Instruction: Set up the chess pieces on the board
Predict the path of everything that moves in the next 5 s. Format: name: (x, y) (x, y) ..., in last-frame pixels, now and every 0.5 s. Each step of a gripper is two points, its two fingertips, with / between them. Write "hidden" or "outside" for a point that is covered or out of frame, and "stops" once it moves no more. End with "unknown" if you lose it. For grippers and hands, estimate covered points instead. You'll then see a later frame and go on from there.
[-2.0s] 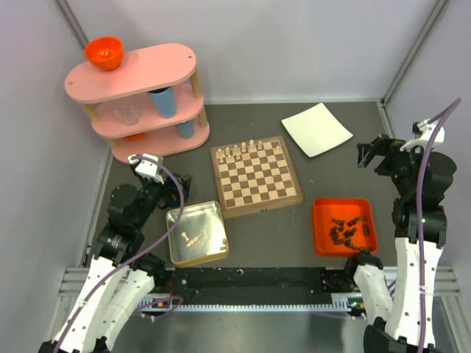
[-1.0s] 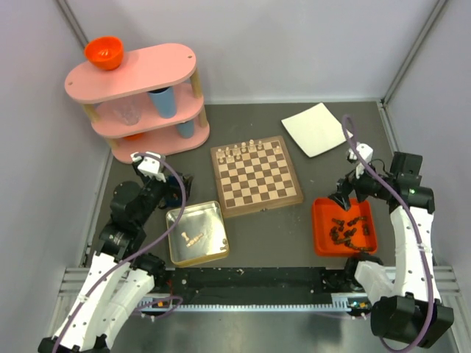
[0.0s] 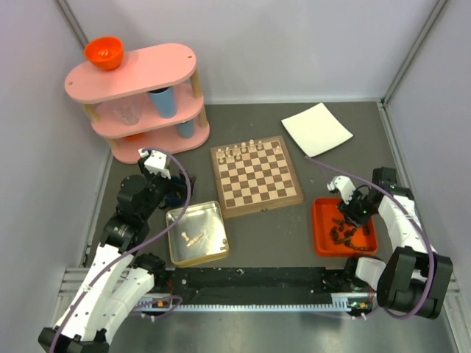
dark chess piece: (338, 221) (338, 220) (341, 218) (340, 215) (334, 214) (329, 212) (326, 210) (325, 208) (321, 210) (316, 212) (310, 214)
robot's left gripper: (170, 167)/(195, 175) (170, 167)/(195, 175) (170, 167)/(195, 175) (170, 167)/(196, 175) (218, 181)/(231, 189) (288, 204)/(296, 208) (317, 207)/(325, 209) (317, 210)/(324, 211) (320, 212)/(324, 213) (322, 213)/(322, 213) (309, 214)/(309, 214)
robot's right gripper: (347, 222)/(351, 215) (342, 222)/(345, 217) (344, 219)/(344, 219) (347, 206)/(347, 206) (337, 211)/(337, 211) (332, 211)/(332, 210) (330, 207)/(330, 207) (329, 206)/(329, 205) (329, 206)/(329, 206) (330, 206)/(330, 206) (329, 202)/(329, 202)

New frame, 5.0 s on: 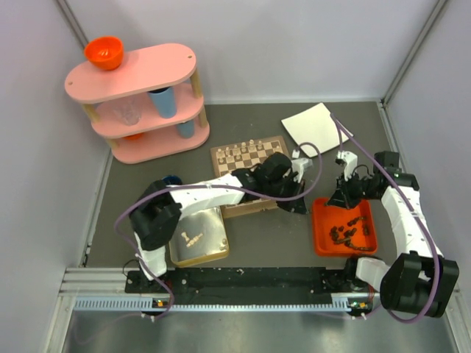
dark chess piece: (307, 213) hidden hidden hidden hidden hidden hidden hidden hidden hidden (264, 212)
robot's left gripper: (306, 213)/(306, 213) (261, 206)/(261, 206) (208, 183)/(208, 183) (195, 185)/(195, 185) (195, 183)/(195, 183) (195, 183)/(195, 183) (196, 184)/(196, 184) (196, 184)/(196, 184) (197, 184)/(197, 184) (217, 198)/(217, 198) (255, 211)/(255, 211)
robot's right gripper: (329, 202)/(329, 202) (319, 194)/(319, 194) (284, 177)/(284, 177) (278, 176)/(278, 176) (281, 180)/(281, 180) (280, 183)/(280, 183) (280, 183)/(280, 183) (279, 184)/(280, 182) (277, 187)/(281, 179) (281, 180)/(285, 170) (282, 209)/(279, 193)

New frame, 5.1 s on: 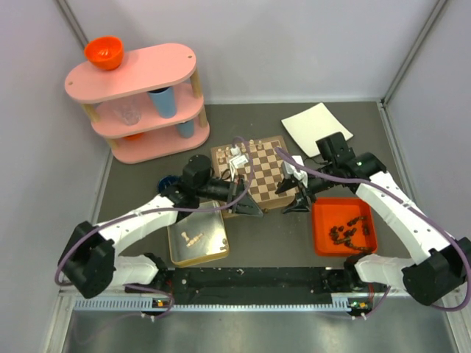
dark chess piece: (264, 212) (278, 210) (275, 205) (271, 200) (268, 195) (266, 191) (266, 190) (262, 186) (261, 181) (265, 181) (270, 183)
robot's left gripper: (263, 214)/(263, 214) (276, 212)/(276, 212) (276, 209)/(276, 209) (267, 196)/(270, 197) (258, 184)/(262, 188) (264, 186)/(267, 189) (266, 188)/(266, 188) (263, 188)/(264, 188) (257, 180)/(258, 180) (262, 183)/(264, 183) (269, 182)/(270, 182)
robot's right gripper: (280, 211)/(276, 194) (276, 213)/(272, 202) (276, 210)/(275, 207) (274, 206)/(274, 203) (268, 194)/(268, 192) (266, 190)/(266, 188) (266, 190)/(266, 188) (268, 197)/(268, 183) (302, 173)/(312, 160) (321, 166)/(336, 156) (323, 166)/(339, 156)

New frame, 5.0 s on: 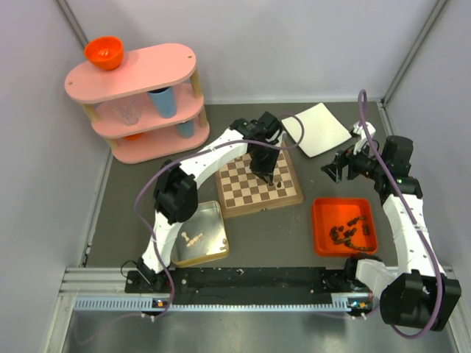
robot's left gripper: (269, 182)/(270, 183) (269, 185)/(270, 185) (269, 184)/(270, 185) (269, 185)/(271, 186) (268, 185)/(273, 186) (267, 183)/(275, 185) (266, 170)/(276, 173) (211, 150)/(235, 161) (185, 165)/(210, 178) (182, 162)/(208, 175) (182, 163)/(208, 175)
robot's right gripper: (323, 166)/(339, 156) (323, 166)/(340, 156) (323, 166)/(340, 156) (323, 167)/(340, 156) (323, 167)/(340, 157) (323, 167)/(340, 156) (323, 168)/(339, 156) (316, 188)/(327, 171) (336, 219)/(345, 206) (334, 227)/(338, 219) (334, 229)/(338, 221)

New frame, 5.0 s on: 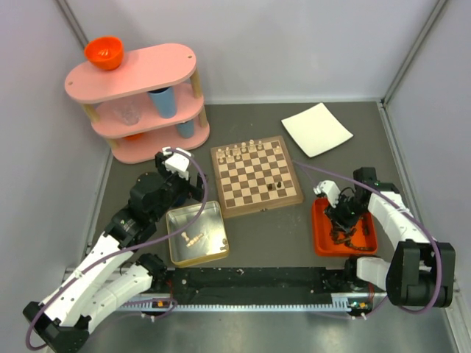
dark chess piece: (333, 231) (335, 225) (332, 209) (316, 194) (291, 190) stops
robot's left gripper: (182, 163)/(208, 175) (182, 163)/(208, 175) (182, 163)/(208, 176) (181, 162)/(207, 175) (174, 162)/(201, 172) stops
robot's right gripper: (334, 229)/(338, 222) (336, 227)/(336, 226) (336, 208)/(337, 207) (314, 185)/(315, 184) (292, 189)/(292, 188) (291, 186)/(292, 185) (291, 188)/(291, 187) (291, 189)/(292, 188) (290, 192)/(293, 187) (291, 189)/(298, 176) (324, 176)/(338, 162)

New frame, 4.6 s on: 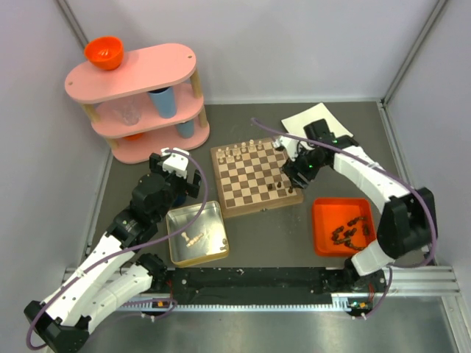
dark chess pawn: (339, 229) (339, 229) (339, 229) (339, 229) (339, 229) (340, 228) (334, 203) (313, 182) (291, 176) (288, 179) (288, 181)
robot's right gripper: (294, 185)/(302, 172) (330, 174)/(347, 161) (343, 208)/(355, 199) (343, 227)/(347, 222) (342, 227)/(344, 225) (343, 225)/(343, 224) (346, 202)/(347, 202) (308, 178)/(308, 177) (290, 176)/(291, 176) (289, 177)/(289, 177) (288, 180)/(289, 179)

